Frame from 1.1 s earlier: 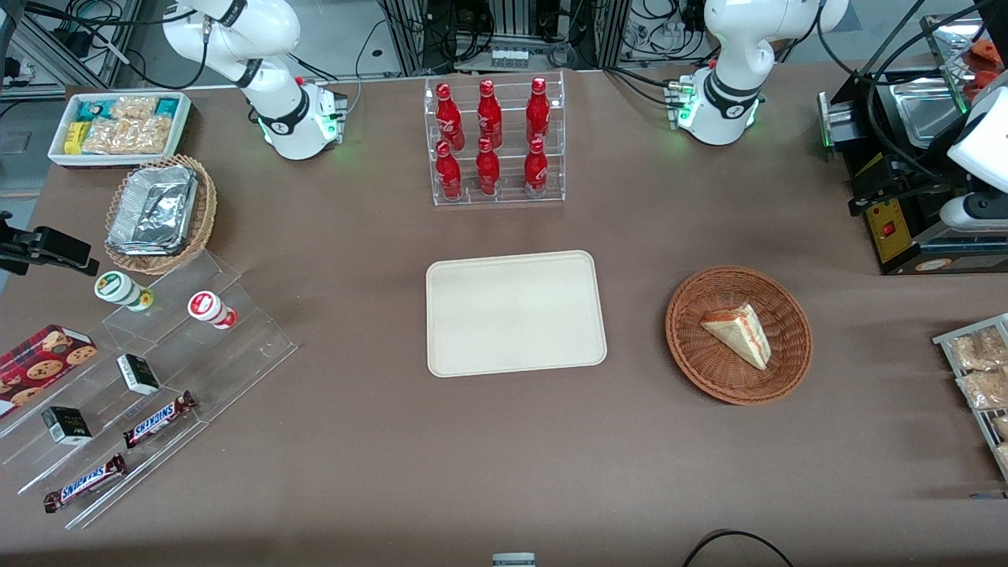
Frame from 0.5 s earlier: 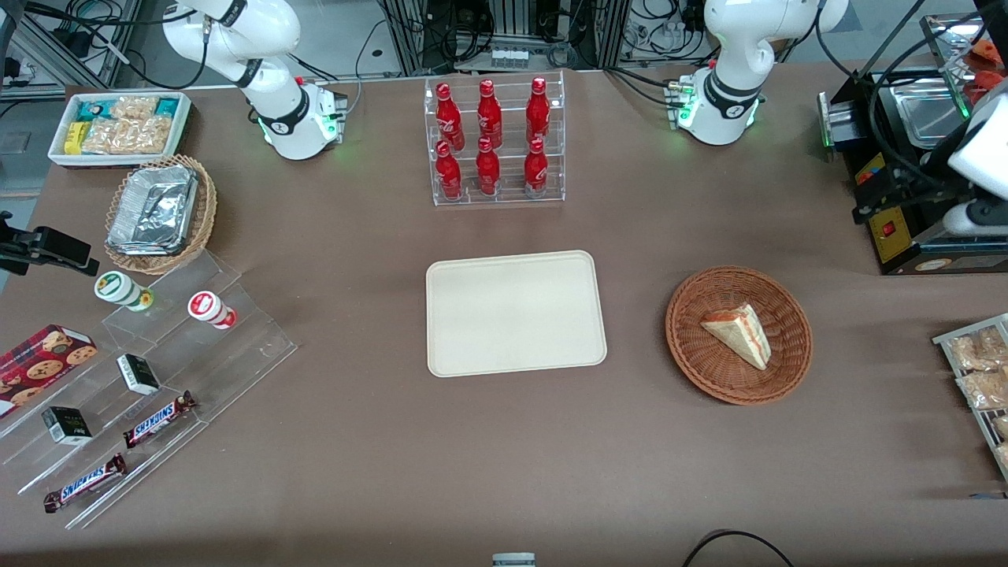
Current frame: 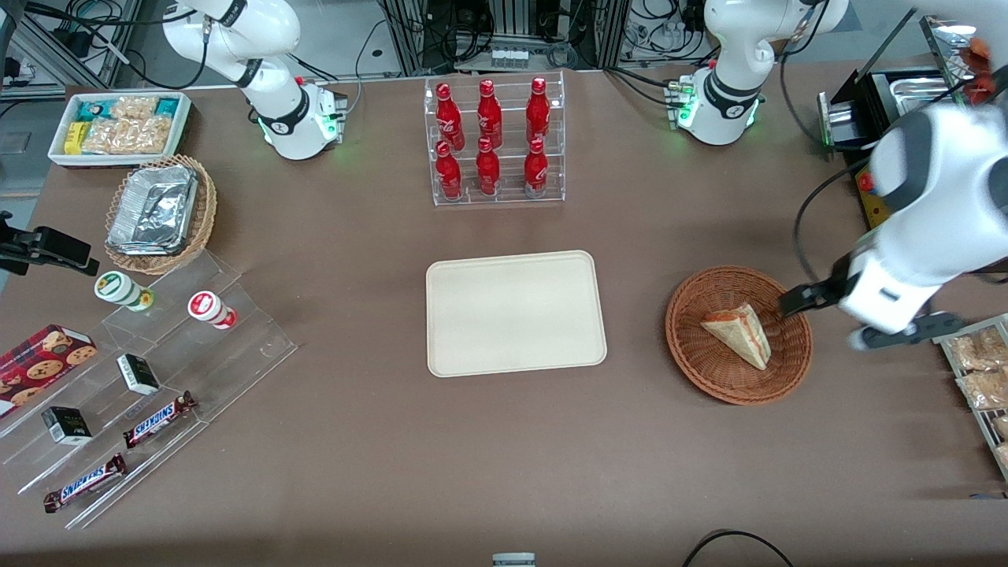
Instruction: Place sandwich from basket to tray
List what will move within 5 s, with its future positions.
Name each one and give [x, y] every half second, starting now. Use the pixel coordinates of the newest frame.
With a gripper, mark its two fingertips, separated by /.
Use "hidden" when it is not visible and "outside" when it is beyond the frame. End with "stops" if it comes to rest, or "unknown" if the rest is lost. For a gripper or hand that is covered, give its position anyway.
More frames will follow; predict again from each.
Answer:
triangular sandwich: [740, 334] [740, 334] [740, 334] [743, 334] [747, 334] [705, 328] [623, 317] [551, 316] [518, 320] [511, 321] [507, 321]
gripper: [785, 312]/[838, 301] [746, 341]/[778, 314] [738, 334]/[764, 305] [729, 338]/[753, 309] [738, 335]/[748, 321] [741, 315]/[747, 309] [631, 287]/[639, 284] [541, 296]/[549, 295] [512, 301]/[519, 301] [505, 308]/[512, 308] [491, 308]/[517, 308]

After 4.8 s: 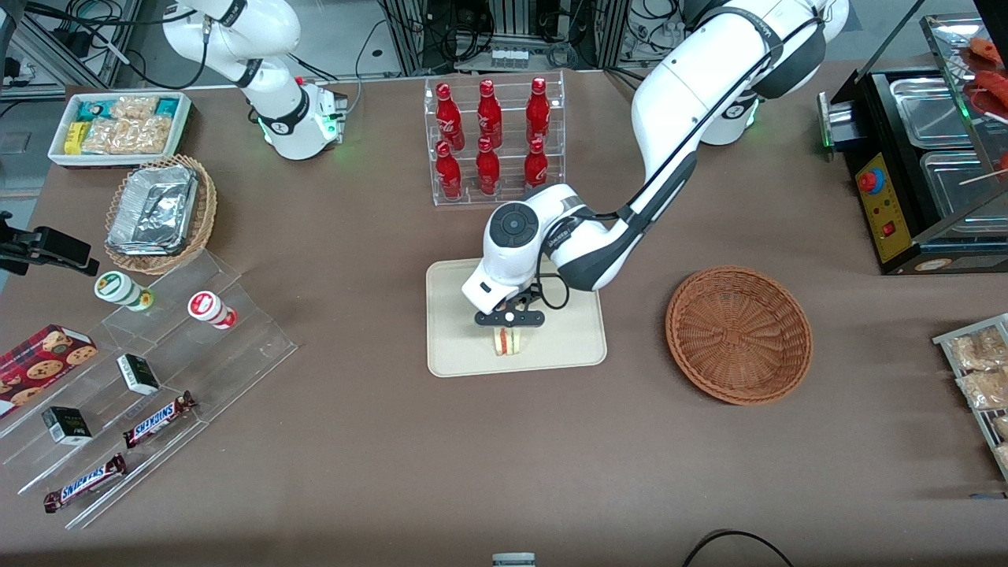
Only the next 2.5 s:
gripper: [500, 307]/[512, 307] [488, 305]/[531, 300] [563, 301]/[614, 280] [684, 285]/[739, 260] [808, 253]/[873, 240] [854, 231]/[920, 225]

